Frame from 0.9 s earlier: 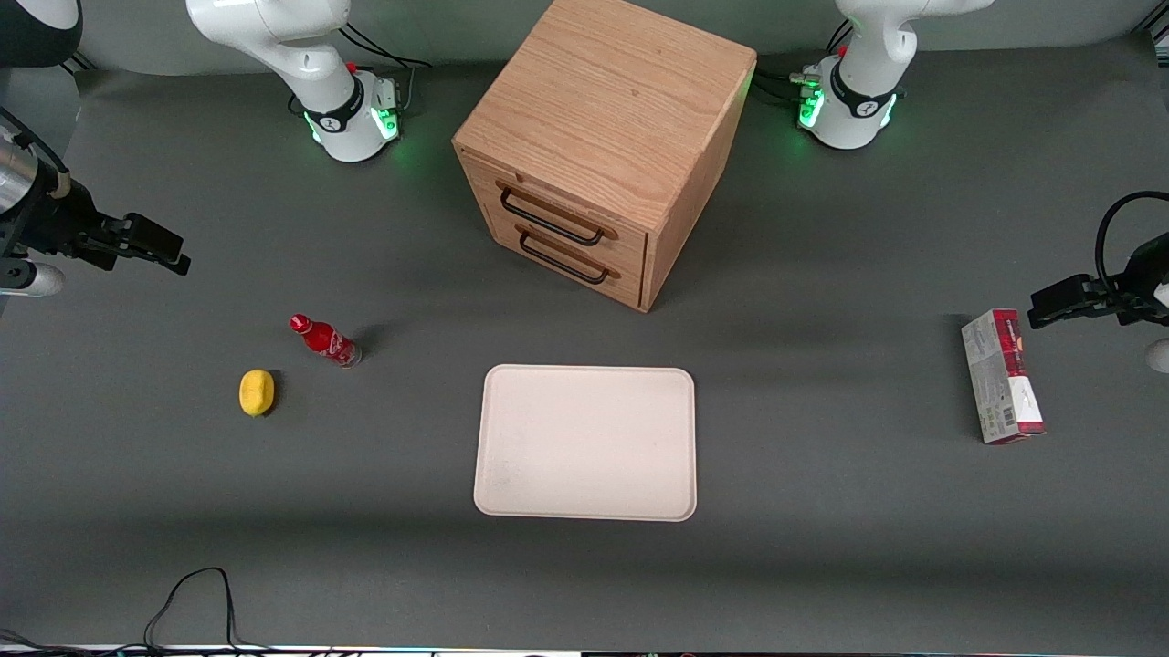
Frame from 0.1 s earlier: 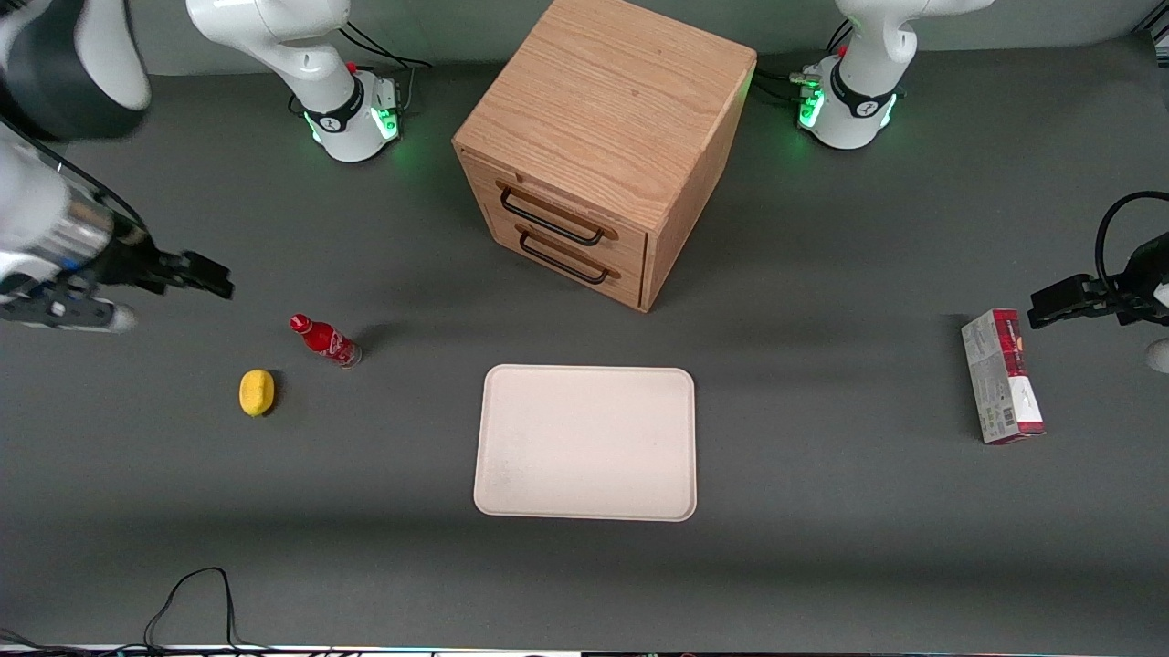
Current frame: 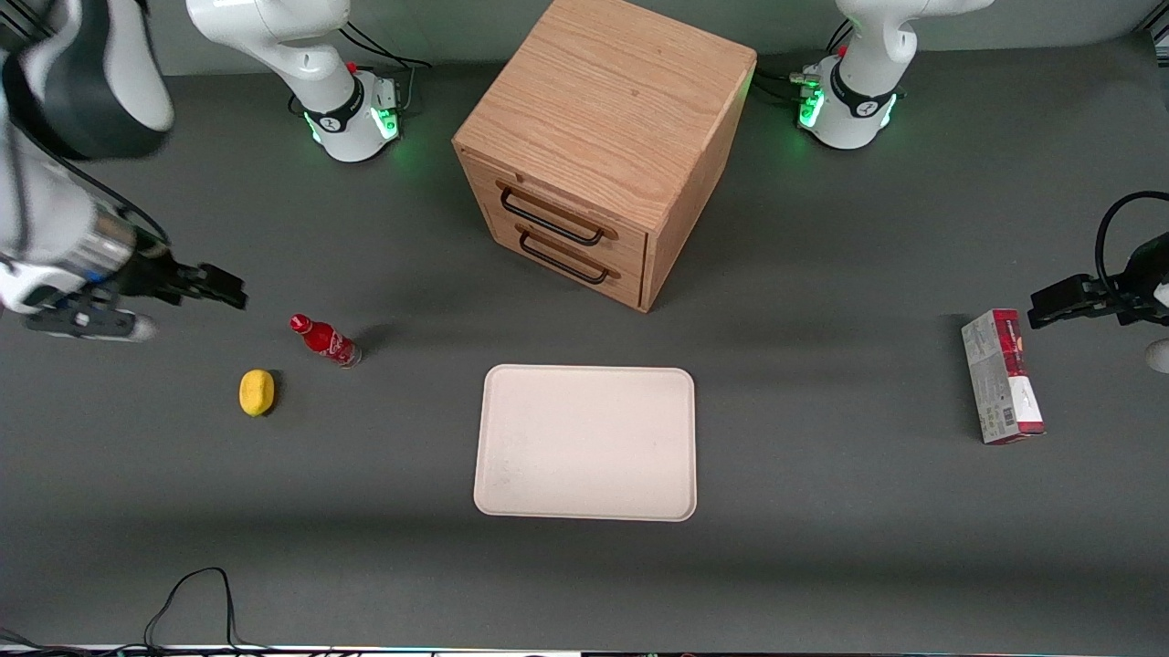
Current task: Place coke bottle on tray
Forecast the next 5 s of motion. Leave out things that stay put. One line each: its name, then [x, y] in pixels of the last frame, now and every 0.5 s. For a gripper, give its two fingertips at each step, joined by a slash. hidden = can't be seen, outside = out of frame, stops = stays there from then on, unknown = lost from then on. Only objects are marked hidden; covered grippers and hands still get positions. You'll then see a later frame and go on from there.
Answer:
red coke bottle: [327, 341] [327, 341] [327, 341] [313, 341] [299, 341] [311, 353] [409, 405] [481, 459] [497, 474] stops
gripper: [188, 301]/[246, 305] [260, 327]/[309, 329] [286, 328]/[320, 329] [297, 331]/[313, 331] [260, 334]/[278, 334] [268, 336]/[291, 337] [382, 373]/[405, 374] [454, 449]/[474, 449] [470, 460]/[489, 460] [443, 464]/[498, 463] [318, 411]/[381, 412]

